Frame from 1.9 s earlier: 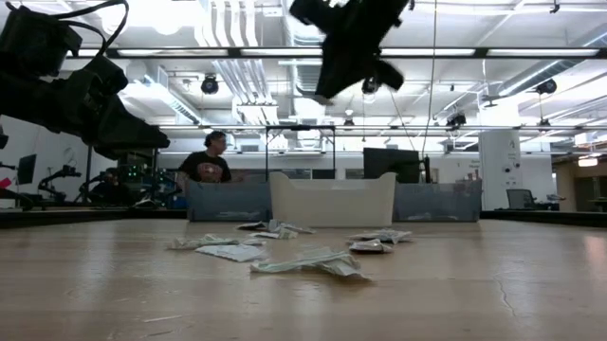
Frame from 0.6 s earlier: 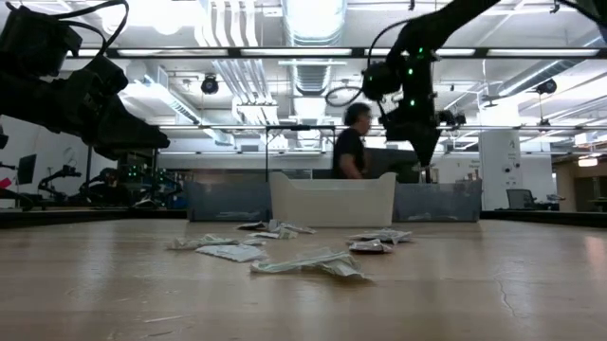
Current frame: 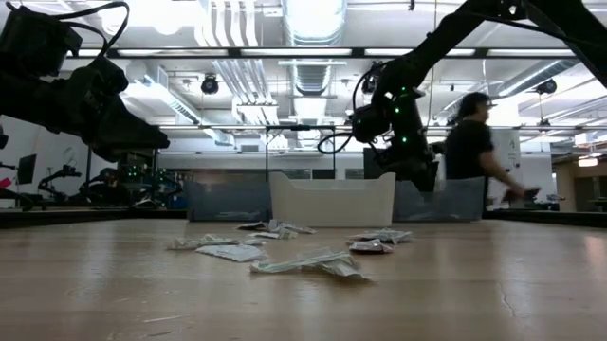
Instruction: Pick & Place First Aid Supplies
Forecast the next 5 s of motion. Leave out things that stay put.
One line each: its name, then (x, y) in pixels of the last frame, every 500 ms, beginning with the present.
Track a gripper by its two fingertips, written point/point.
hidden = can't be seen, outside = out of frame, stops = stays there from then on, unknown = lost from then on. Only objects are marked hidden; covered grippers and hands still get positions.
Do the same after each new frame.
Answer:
small flat sachet: (426, 197) (424, 217) (424, 217) (424, 217) (424, 217) (424, 217) (424, 217) (423, 217) (419, 216) stops
robot's right gripper: (429, 201)/(429, 200) (421, 192)/(423, 191) (447, 159)/(452, 155) (487, 155)/(494, 152) (503, 167)/(517, 161) (487, 174)/(504, 169) (496, 174)/(515, 167) (499, 187)/(519, 181) (476, 188)/(494, 185) (467, 179)/(484, 176) (463, 177)/(478, 175)

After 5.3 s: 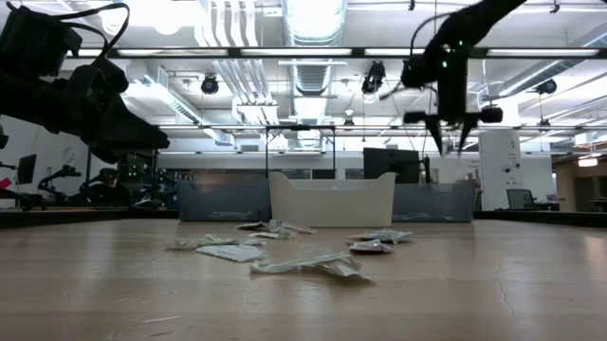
gray translucent bin: (429, 201) (429, 201) (430, 197) (431, 194) (433, 191) (437, 195) (440, 199) (442, 201) (442, 201) (439, 201) (434, 201)
small flat sachet: (414, 216) (414, 216) (417, 214) (420, 212) (422, 211) (425, 213) (427, 216) (428, 217) (428, 217) (425, 217) (420, 216)
robot's right gripper: (444, 158)/(459, 158) (389, 112)/(398, 116) (365, 150)/(375, 156) (370, 180)/(379, 184) (364, 183)/(373, 187) (370, 156)/(378, 160) (393, 164)/(403, 166) (402, 181)/(411, 182) (392, 190)/(399, 191) (379, 186)/(386, 188) (372, 182)/(379, 184)

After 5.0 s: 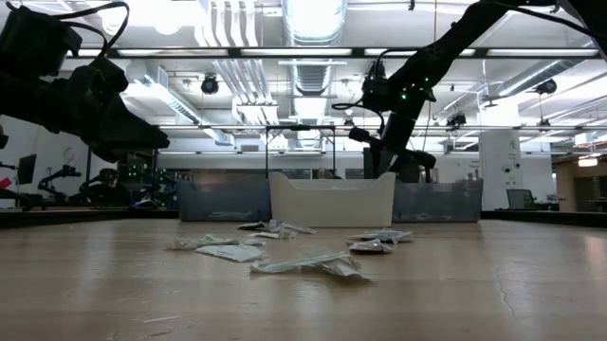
robot's right gripper: (372, 182)/(379, 184) (380, 180)/(387, 182) (377, 192)/(384, 194) (366, 185)/(373, 188) (371, 159)/(378, 161) (360, 70)/(370, 77) (372, 110)/(378, 116) (372, 182)/(376, 186) (368, 185)/(394, 196) (320, 200)/(365, 214) (336, 265)/(377, 272)

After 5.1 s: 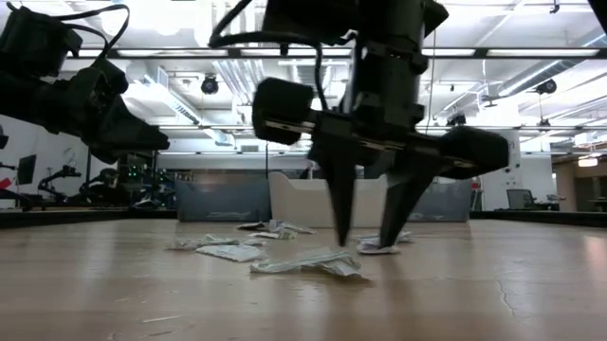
red and white sachet: (377, 247) (402, 247) (347, 148) (332, 98) (369, 123) (407, 149) (400, 173) (399, 189) hidden hidden hidden
robot's right gripper: (353, 269)/(390, 274) (415, 297)/(417, 297) (340, 152)/(340, 152) (350, 46)/(350, 46) (414, 120)/(414, 120) (409, 151)/(409, 151) (399, 172)/(399, 172) (397, 189)/(398, 189) (384, 172)/(393, 174) (340, 92)/(345, 98) (302, 75)/(304, 83)

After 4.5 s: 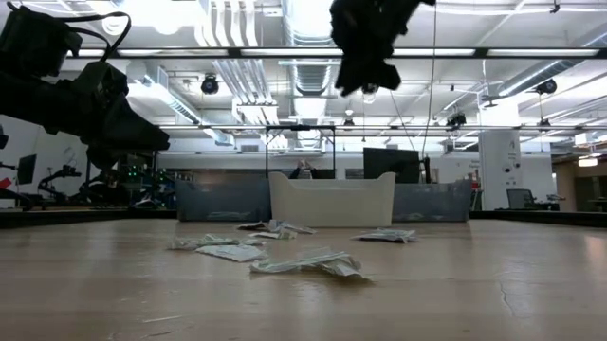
small white sachet: (297, 228) (297, 228) (297, 228) (299, 229) (301, 225) (305, 206) (296, 87) (376, 78) (402, 115) (408, 150) (408, 171)
robot's right gripper: (340, 92)/(345, 98) (302, 75)/(304, 83) (289, 171)/(294, 175) (278, 205)/(285, 203) (293, 237)/(299, 233) (303, 228)/(303, 228) (285, 52)/(285, 52) (375, 76)/(375, 76) (411, 121)/(411, 121) (405, 157)/(405, 157) (412, 198)/(412, 198)

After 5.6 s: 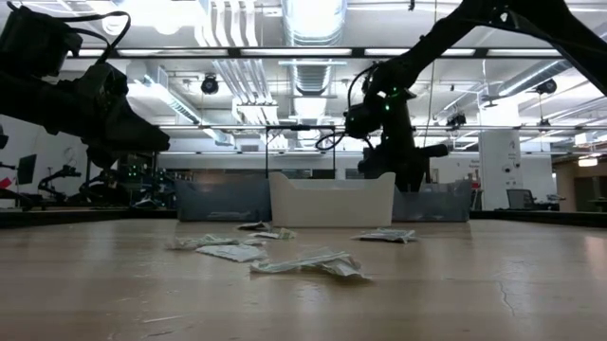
small white sachet: (408, 197) (408, 207) (408, 213) (408, 213) (408, 213) (408, 213) (408, 213) hidden hidden hidden hidden
robot's left gripper: (164, 150)/(165, 145) (164, 150)/(165, 145) (165, 149)/(166, 143) (171, 133)/(172, 126) (171, 133)/(171, 128) (169, 141)/(169, 135) (168, 145)/(168, 140) (167, 146)/(168, 141) stops
robot's right gripper: (407, 200)/(413, 198) (360, 117)/(371, 121) (340, 52)/(346, 59) (363, 60)/(366, 65) (367, 98)/(368, 103) (400, 188)/(402, 190) (372, 203)/(376, 204) (373, 208)/(385, 211) (388, 224)/(400, 226) (382, 223)/(395, 226) (409, 262)/(417, 259)

